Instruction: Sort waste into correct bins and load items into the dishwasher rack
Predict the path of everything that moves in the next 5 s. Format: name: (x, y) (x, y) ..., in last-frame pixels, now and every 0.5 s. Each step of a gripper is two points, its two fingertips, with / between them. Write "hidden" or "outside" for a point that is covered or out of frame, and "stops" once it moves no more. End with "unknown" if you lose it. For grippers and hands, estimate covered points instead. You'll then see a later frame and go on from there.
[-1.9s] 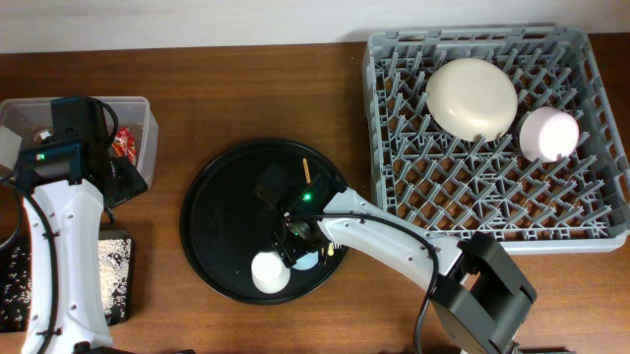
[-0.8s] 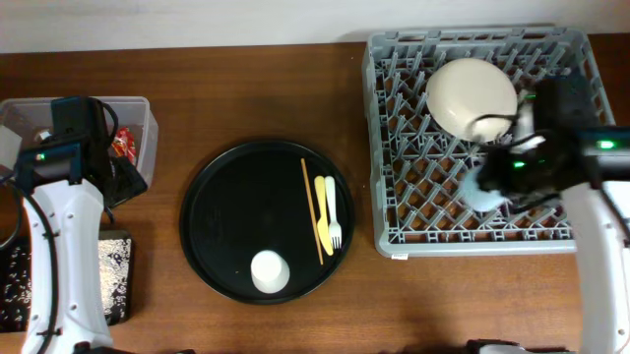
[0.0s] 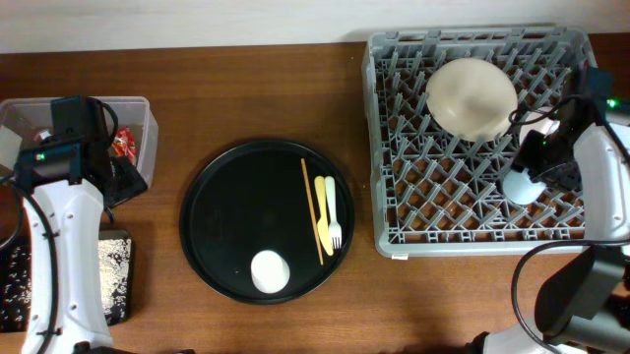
light blue cup: (523, 186) (509, 196) stops
white cup: (270, 271) (270, 271) (270, 271) (270, 271) (270, 271) (271, 272) (274, 273) (276, 273) (299, 240) (404, 206) (475, 189)
right gripper: (515, 171)/(538, 190) (500, 171)/(535, 199) (369, 199)/(400, 200) (270, 250)/(311, 236) (243, 282)/(289, 264) (249, 285)/(291, 268) (255, 284)/(292, 268) (260, 282)/(292, 268) (285, 241)/(315, 228) (391, 201)/(420, 200) (459, 174)/(488, 183)

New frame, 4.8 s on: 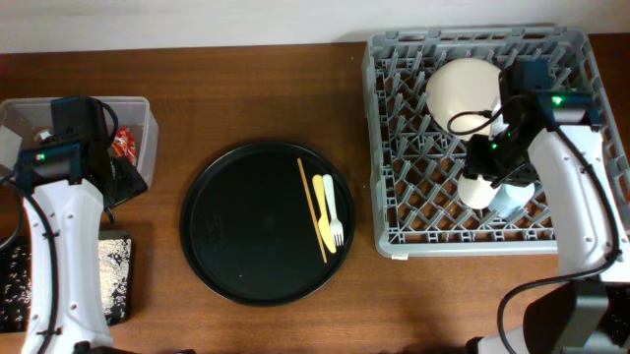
white cup: (477, 188) (472, 190) (466, 192) (461, 195) stops
right gripper: (467, 178)/(495, 187) (448, 168)/(478, 178) (430, 159)/(462, 168) (411, 149)/(445, 159) (304, 205)/(326, 197) (303, 213)/(318, 207) (309, 201)/(318, 198) (313, 182)/(321, 179) (318, 163)/(323, 161) (338, 154)/(343, 152) (361, 147)/(366, 146)

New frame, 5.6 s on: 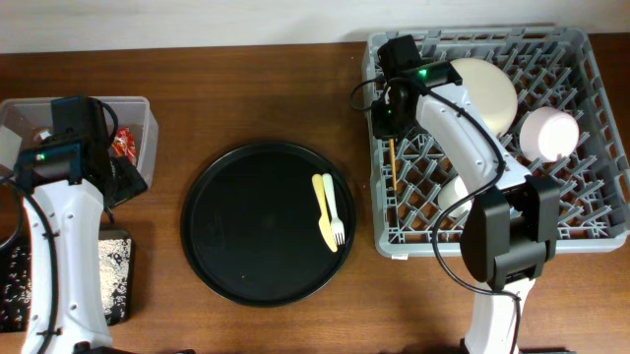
yellow plastic knife: (324, 213) (324, 213) (324, 213) (322, 214) (321, 215) (316, 216) (309, 217) (308, 217) (309, 215) (323, 187) (386, 143)
right gripper: (389, 139)/(395, 139) (361, 155)/(369, 154) (332, 172)/(344, 170) (322, 189)/(335, 187) (316, 207)/(331, 204) (311, 217)/(326, 213) (305, 220)/(321, 216) (304, 218)/(316, 216) (307, 218)/(313, 216) (320, 190)/(327, 188) (383, 150)/(390, 149)

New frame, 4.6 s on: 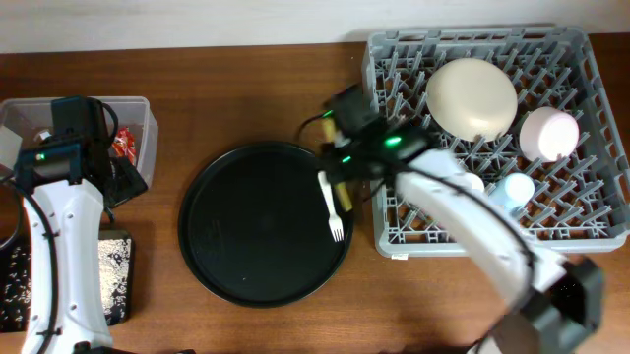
yellow plastic knife: (336, 162) (399, 139) (395, 141) (391, 143) (392, 162) stops
right gripper: (333, 166)/(340, 164) (396, 146)/(403, 146) (392, 148)/(399, 148) (388, 150)/(395, 150) (384, 154)/(399, 154) (348, 194)/(364, 191) (333, 206)/(349, 201) (325, 209)/(341, 202) (324, 211)/(341, 205) stops

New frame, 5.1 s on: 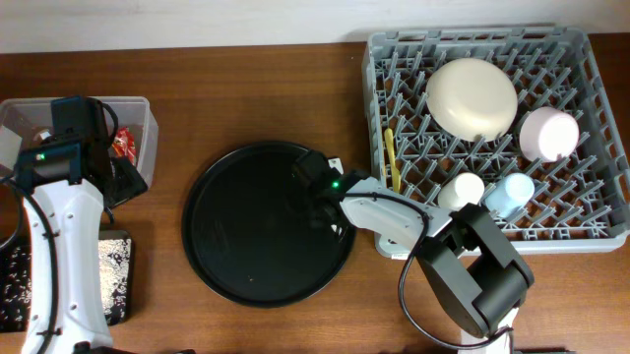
white plastic fork: (331, 202) hidden (389, 157) stops
left gripper: (61, 182)/(126, 177) (61, 182)/(126, 177) (61, 182)/(126, 177) (61, 182)/(126, 177) (61, 182)/(126, 177) (61, 182)/(126, 177) (61, 182)/(126, 177) (61, 182)/(126, 177) (35, 202)/(105, 194) (26, 222)/(99, 212) (108, 221)/(173, 207)
right gripper: (329, 210)/(335, 208) (398, 136)/(404, 136) (387, 159)/(393, 159) (406, 128)/(425, 132) (413, 124)/(439, 130) (486, 204)/(537, 216) (482, 216)/(538, 224) (458, 210)/(514, 212) stops

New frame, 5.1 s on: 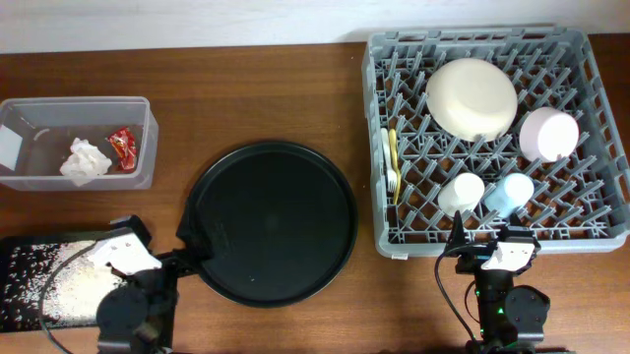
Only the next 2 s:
left gripper: (126, 220)/(189, 205) (154, 239)/(207, 225) (158, 236)/(210, 225) stops

